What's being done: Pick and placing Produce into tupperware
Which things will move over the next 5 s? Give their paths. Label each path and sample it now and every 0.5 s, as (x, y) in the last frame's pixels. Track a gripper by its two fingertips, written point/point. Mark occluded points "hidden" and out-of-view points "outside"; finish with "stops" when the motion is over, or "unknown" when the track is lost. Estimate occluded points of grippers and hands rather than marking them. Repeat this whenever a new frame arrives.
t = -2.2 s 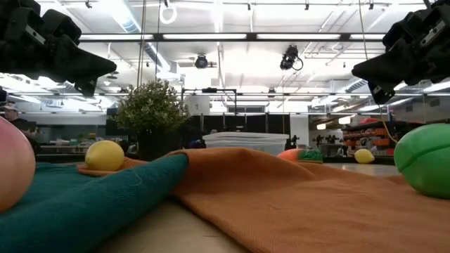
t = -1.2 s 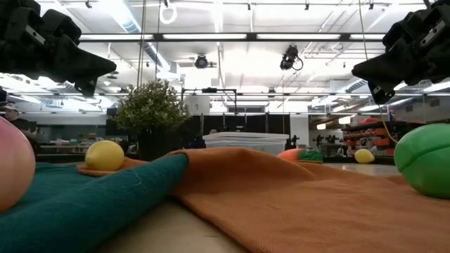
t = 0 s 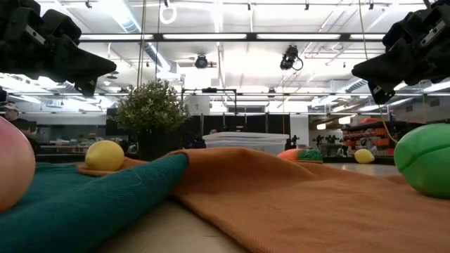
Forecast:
robot's left gripper: (114, 68)/(113, 66) (115, 68)/(113, 66) (115, 67)/(114, 65) (115, 67)/(114, 66) (123, 56)/(123, 55) (119, 25)/(119, 24) (132, 3)/(132, 2) outside outside (165, 3)/(166, 1) (165, 8)/(166, 5)
robot's right gripper: (353, 72)/(353, 72) (353, 72)/(353, 72) (353, 72)/(353, 72) (353, 72)/(353, 72) (351, 58)/(351, 58) outside outside outside (315, 12)/(317, 12) (312, 67)/(327, 69) (302, 114)/(317, 114)

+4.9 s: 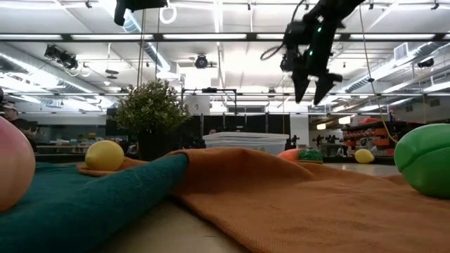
robot's left gripper: (165, 5)/(166, 2) (163, 20)/(165, 16) (163, 21)/(165, 17) (163, 25)/(165, 20) (172, 38)/(174, 34) (175, 37)/(178, 32) stops
robot's right gripper: (299, 105)/(314, 106) (328, 133)/(345, 127) (336, 134)/(354, 129) (334, 144)/(351, 137) (346, 153)/(362, 146) (346, 155)/(362, 146) (351, 157)/(365, 148) (355, 159)/(368, 148) (357, 157)/(366, 150) (358, 156)/(362, 152) (352, 161)/(353, 160)

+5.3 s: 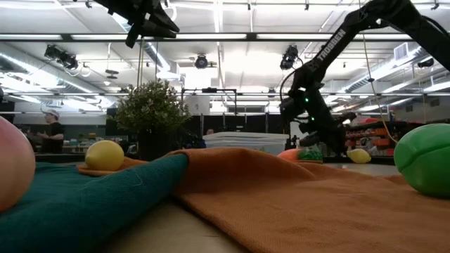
robot's right gripper: (341, 155)/(342, 153) (341, 147)/(350, 141) (347, 153)/(364, 142) (348, 161)/(366, 150) (353, 162)/(369, 151) (359, 164)/(372, 156) (357, 165)/(369, 158) (356, 165)/(366, 159) (355, 165)/(362, 161) (353, 164)/(362, 159) (352, 165)/(367, 158)

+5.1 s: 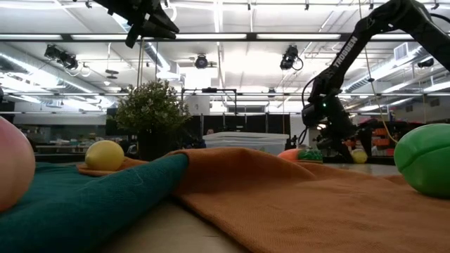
yellow lemon: (359, 156) (359, 156) (356, 156) (347, 154) (318, 122) (266, 91) (241, 92) (230, 114) (229, 127) (233, 138) (242, 144)
robot's left gripper: (177, 36)/(180, 31) (177, 36)/(180, 31) (177, 36)/(180, 31) (177, 36)/(180, 31) (177, 36)/(180, 31) (176, 34)/(179, 29) (168, 21)/(171, 14) (162, 18)/(165, 11) stops
robot's right gripper: (352, 165)/(367, 159) (350, 166)/(365, 160) (352, 165)/(361, 161) (342, 159)/(352, 157) (311, 126)/(320, 126) (256, 94)/(267, 99) (230, 88)/(238, 95) (221, 112)/(229, 113) (220, 126)/(228, 126) (224, 138)/(233, 137) (229, 143)/(238, 141)

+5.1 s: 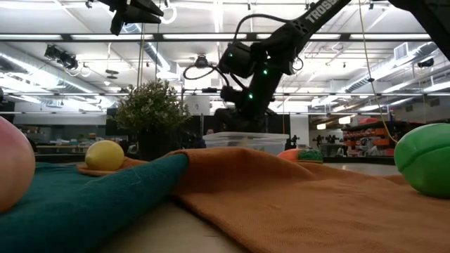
yellow lemon: (244, 145) (247, 148) (248, 151) (256, 152) (263, 152) (268, 153) stops
robot's right gripper: (233, 146)/(241, 145) (235, 151)/(244, 150) (234, 151)/(246, 150) (234, 120)/(244, 119) (283, 100)/(294, 97) (316, 107)/(336, 109) (285, 116)/(313, 126) (286, 152)/(317, 155) (278, 154)/(308, 158) (276, 160)/(304, 164) (282, 161)/(299, 163)

